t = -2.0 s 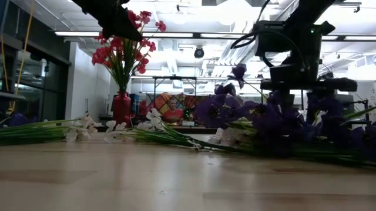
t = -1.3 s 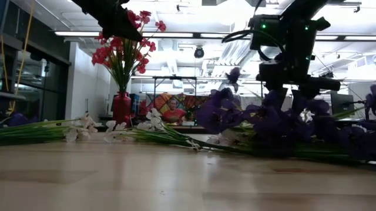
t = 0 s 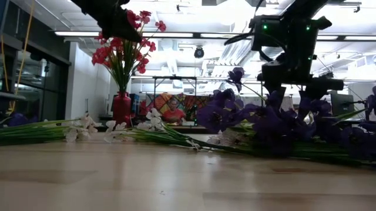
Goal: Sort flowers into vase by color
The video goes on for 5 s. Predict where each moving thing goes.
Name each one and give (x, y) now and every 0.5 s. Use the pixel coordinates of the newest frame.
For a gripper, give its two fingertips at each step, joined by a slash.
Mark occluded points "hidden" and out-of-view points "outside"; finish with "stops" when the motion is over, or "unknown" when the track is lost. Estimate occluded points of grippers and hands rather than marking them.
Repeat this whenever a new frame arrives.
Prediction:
clear textured glass vase: (302, 124) (302, 124) (302, 124) (302, 124) (300, 122) (295, 116) (290, 112) (288, 112) (286, 111) stops
purple flower bunch: (289, 120) (289, 120) (289, 120) (289, 120) (273, 117) (231, 110) (198, 103) (197, 102) (196, 100) (196, 98) (195, 94)
white flower bunch: (226, 141) (226, 141) (226, 141) (226, 141) (212, 141) (176, 142) (147, 142) (145, 142) stops
robot's left gripper: (141, 42)/(141, 42) (140, 43)/(140, 43) (140, 43)/(140, 43) (140, 43)/(140, 43) (137, 46)/(137, 46) (137, 47)/(137, 47) (141, 46)/(141, 46) (123, 66)/(123, 66) (111, 98)/(111, 98) (143, 117)/(143, 117) (165, 102)/(165, 102)
robot's right gripper: (297, 121)/(275, 114) (306, 119)/(280, 114) (301, 122)/(276, 117) (303, 138)/(278, 134) (296, 138)/(282, 135) (284, 118)/(274, 117) (272, 109)/(264, 109) (270, 109)/(262, 108) (268, 108)/(261, 108) stops

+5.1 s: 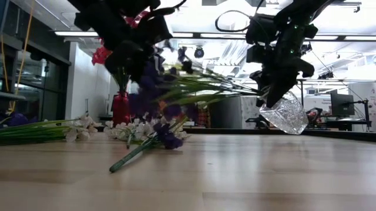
clear textured glass vase: (283, 111) (281, 110) (278, 110) (278, 110) (278, 110) (265, 105) (247, 96) (227, 80) (218, 69) (214, 62) (212, 59)
purple flower bunch: (195, 94) (192, 91) (189, 89) (189, 88) (193, 85) (189, 63) (190, 42) (200, 23) (211, 13) (211, 7) (210, 5)
white flower bunch: (143, 140) (140, 139) (137, 139) (137, 139) (137, 139) (135, 114) (125, 114) (112, 137) stops
robot's left gripper: (170, 96)/(170, 96) (164, 73)/(164, 73) (103, 62)/(103, 62) (109, 108)/(109, 108) (154, 110)/(154, 110) (178, 83)/(178, 83) (196, 47)/(196, 47) (204, 18)/(204, 18) outside outside outside
robot's right gripper: (266, 106)/(258, 106) (261, 104)/(254, 104) (261, 104)/(254, 104) (261, 104)/(254, 104) (261, 104)/(254, 104) (250, 95)/(244, 97) (231, 84)/(227, 85) (211, 61)/(210, 64) (204, 50)/(204, 53) (200, 39)/(201, 42) (201, 41)/(202, 44)

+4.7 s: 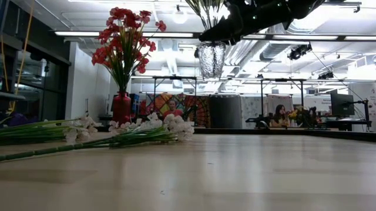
clear textured glass vase: (212, 58) (213, 60) (213, 61) (229, 77) (252, 93) (269, 109) (265, 116) stops
purple flower bunch: (209, 5) (210, 6) (212, 6) (219, 28) (237, 48) (254, 63) (250, 69) (253, 68) stops
robot's left gripper: outside outside outside outside outside (188, 2)/outside outside outside outside outside (69, 38)/(81, 30)
robot's right gripper: (200, 39)/(201, 41) (201, 42)/(202, 44) (201, 43)/(203, 45) (206, 54)/(210, 58) (249, 83)/(254, 87) (258, 100)/(263, 101) (246, 104)/(255, 105) (246, 98)/(254, 101) (259, 92)/(267, 94) (270, 77)/(278, 82) (267, 57)/(272, 68)

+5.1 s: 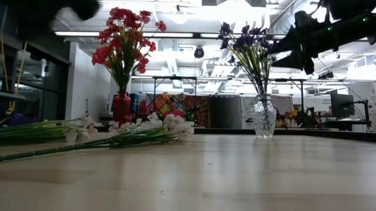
purple flower bunch: (9, 124) (9, 124) (9, 124) (18, 121) (37, 87) (96, 28) (168, 9) (212, 14) (257, 19) (264, 29) (263, 42)
white flower bunch: (43, 131) (43, 131) (43, 131) (54, 132) (60, 132) stops
robot's left gripper: (29, 40)/(44, 33) outside outside outside outside outside (200, 26)/(200, 26) (253, 26)/(253, 26) (271, 31)/(271, 31) (264, 37)/(264, 37) (256, 58)/(256, 58)
robot's right gripper: (266, 53)/(270, 65) (266, 48)/(269, 62) (266, 49)/(269, 62) (266, 51)/(270, 63) (266, 51)/(270, 63) (266, 52)/(271, 63) outside/(269, 17) outside stops

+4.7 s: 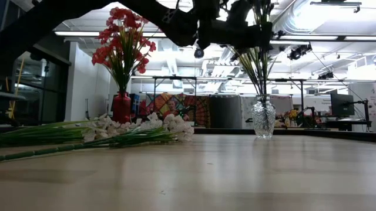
purple flower bunch: (263, 34) (264, 48) (264, 62) stops
white flower bunch: (60, 132) (60, 132) (60, 132) (60, 132) (60, 132) (60, 132) (60, 132) (60, 132) (60, 132) (72, 125) hidden
robot's left gripper: (261, 40)/(261, 40) (255, 59)/(256, 59) (257, 64)/(262, 63) (248, 69)/(259, 65) (226, 72)/(235, 70) (199, 82)/(206, 78) (93, 77)/(101, 66) (1, 96)/(18, 96) outside (3, 137)/(3, 138) outside
robot's right gripper: outside outside outside outside outside outside outside outside/(284, 5) (280, 0)/(283, 13) (280, 5)/(283, 18) (280, 7)/(284, 19)

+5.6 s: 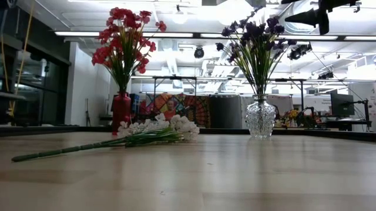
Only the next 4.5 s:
robot's right gripper: (279, 5)/(283, 21) outside outside outside outside outside outside outside outside outside

